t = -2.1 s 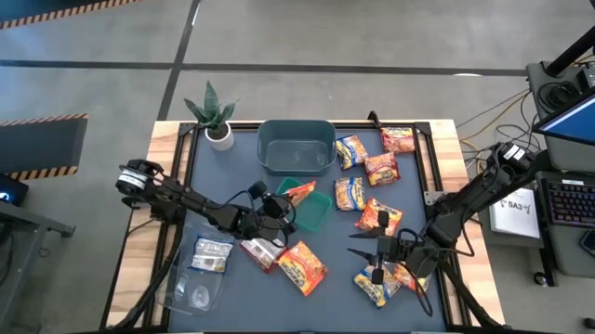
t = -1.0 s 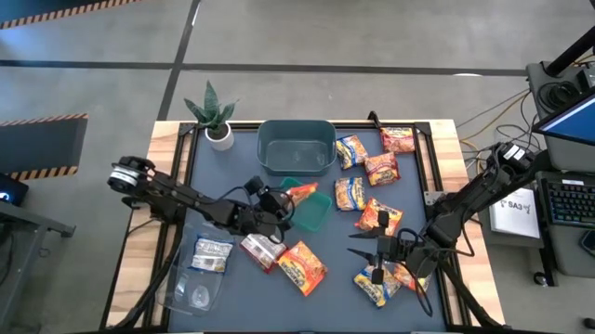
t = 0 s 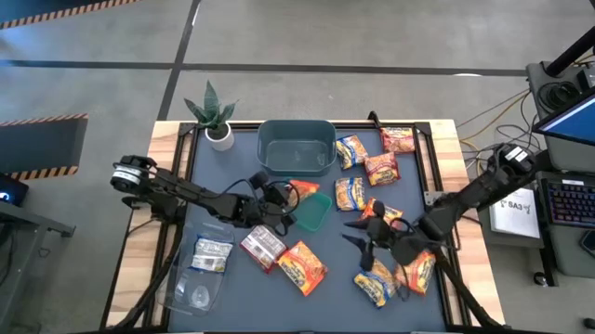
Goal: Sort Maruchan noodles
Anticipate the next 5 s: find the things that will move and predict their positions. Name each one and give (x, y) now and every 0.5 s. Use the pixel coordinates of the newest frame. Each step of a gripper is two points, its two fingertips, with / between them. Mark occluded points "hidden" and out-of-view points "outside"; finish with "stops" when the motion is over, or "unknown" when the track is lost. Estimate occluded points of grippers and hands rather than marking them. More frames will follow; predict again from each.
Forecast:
orange noodle packet: (300, 193) (298, 193) (299, 195) (299, 196) (298, 196) (297, 196) (291, 198) (291, 198) (294, 196) (295, 187) (291, 182)
robot's left gripper: (291, 187)/(291, 187) (289, 187)/(289, 187) (290, 190)/(290, 190) (290, 191)/(290, 191) (289, 191)/(290, 193) (295, 193)/(296, 204) (305, 185)/(306, 195) (303, 185)/(304, 194) (301, 189)/(301, 190) (299, 175)/(299, 175) (291, 176)/(291, 176)
robot's right gripper: (341, 233)/(344, 224) (330, 203)/(330, 201) (319, 196)/(322, 183) (308, 198)/(310, 188) (308, 193)/(308, 193) (310, 192)/(310, 192) (311, 192)/(311, 192) (311, 192)/(311, 192) (311, 189)/(312, 186) (324, 191)/(325, 185) (323, 203)/(323, 197)

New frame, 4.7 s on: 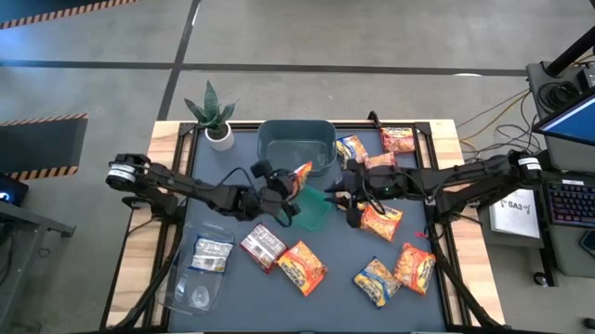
orange noodle packet: (296, 182) (289, 182) (285, 184) (285, 185) (285, 186) (283, 189) stops
robot's left gripper: (295, 174)/(295, 174) (288, 177)/(288, 177) (284, 178)/(284, 178) (284, 178)/(284, 178) (284, 178)/(284, 179) (279, 176)/(285, 181) (289, 185)/(295, 194) (275, 183)/(279, 191) (267, 171)/(272, 179) stops
robot's right gripper: (324, 199)/(324, 192) (323, 205)/(323, 199) (321, 204)/(322, 198) (321, 206)/(322, 199) (322, 206)/(322, 199) (322, 206)/(322, 199) (323, 209)/(324, 204) (333, 213)/(335, 210) (358, 222)/(362, 218) (357, 225)/(360, 221) (351, 221)/(351, 218)

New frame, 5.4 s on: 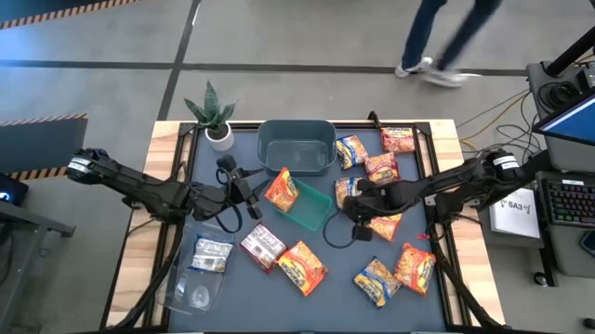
blue and yellow noodle packet: (351, 194) (351, 194) (351, 194) (351, 194) (351, 194) (349, 194) (347, 196) (346, 216) (346, 251) stops
robot's left gripper: (266, 169)/(271, 177) (266, 169)/(270, 178) (266, 169)/(270, 178) (266, 171)/(270, 180) (267, 173)/(270, 181) (267, 172)/(271, 181) (270, 176)/(273, 185) (284, 194)/(286, 205) (309, 205)/(311, 222) (322, 233)/(321, 246) (332, 254)/(332, 258)
robot's right gripper: (351, 214)/(351, 210) (349, 214)/(350, 203) (347, 213)/(349, 203) (347, 212)/(349, 203) (348, 210)/(349, 201) (348, 206)/(348, 206) (348, 200)/(348, 200) (352, 209)/(352, 209) (350, 223)/(350, 223) (357, 247)/(357, 247) (360, 255)/(361, 254)

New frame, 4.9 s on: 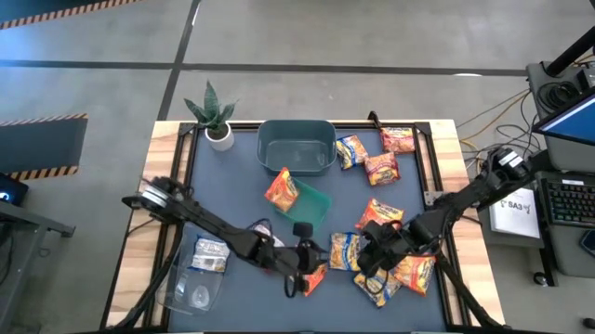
blue and yellow noodle packet: (346, 251) (346, 251) (346, 251) (345, 251) (343, 250) (343, 250) (343, 250) (344, 256) (340, 258) (335, 260) (331, 264)
robot's left gripper: (329, 253)/(329, 258) (333, 256)/(333, 256) (332, 260)/(332, 260) (329, 258)/(329, 258) (328, 258)/(328, 258) (328, 257)/(328, 257) (329, 254)/(329, 254) (308, 239)/(308, 239) (312, 238)/(312, 238) (305, 240)/(306, 248) (305, 257)/(305, 276)
robot's right gripper: (360, 254)/(360, 253) (362, 256)/(368, 249) (357, 255)/(367, 245) (353, 253)/(363, 244) (348, 249)/(357, 242) (346, 250)/(351, 245) (346, 250)/(350, 244) (349, 253)/(350, 248) (347, 261)/(347, 255) (344, 261)/(343, 253) (339, 264)/(338, 256)

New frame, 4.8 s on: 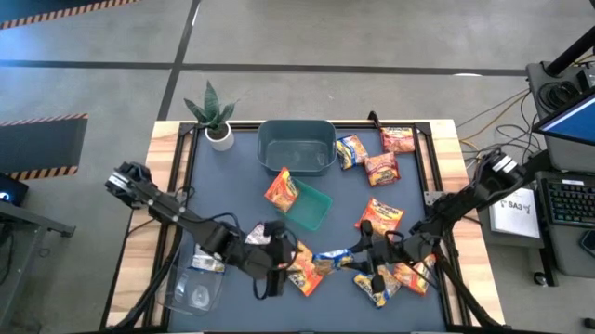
blue and yellow noodle packet: (333, 262) (328, 268) (324, 266) (321, 263) (313, 258) (273, 258) (216, 260) (201, 255) (206, 258) stops
robot's left gripper: (302, 254)/(302, 271) (311, 256)/(312, 274) (311, 265)/(310, 284) (314, 259)/(315, 275) (313, 259)/(314, 267) (261, 255)/(262, 261) (197, 248)/(200, 253) (199, 248)/(203, 253) (205, 253)/(209, 258) (210, 252)/(214, 257) (206, 248)/(212, 255)
robot's right gripper: (340, 263)/(339, 256) (334, 269)/(333, 261) (329, 269)/(328, 260) (327, 265)/(326, 255) (328, 264)/(326, 249) (338, 252)/(337, 236) (332, 249)/(331, 233) (329, 245)/(329, 230) stops

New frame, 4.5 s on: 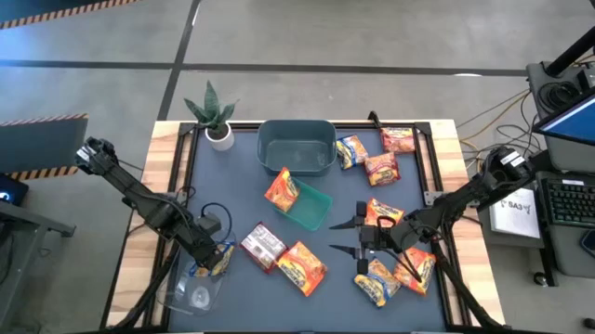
robot's left gripper: (210, 252)/(214, 257) (206, 248)/(212, 255) (198, 242)/(205, 251) (199, 246)/(204, 254) (209, 252)/(209, 253) (221, 254)/(221, 254) (262, 242)/(262, 242) (266, 227)/(266, 227) (262, 197)/(262, 197) (256, 182)/(256, 182) (254, 180)/(254, 180)
robot's right gripper: (329, 244)/(329, 229) (329, 244)/(329, 229) (329, 244)/(329, 229) (329, 244)/(329, 229) (328, 241)/(328, 226) (327, 240)/(328, 225) (323, 228)/(324, 218) (330, 202)/(331, 198) (342, 176)/(344, 174) (355, 170)/(359, 167) (352, 168)/(361, 164)

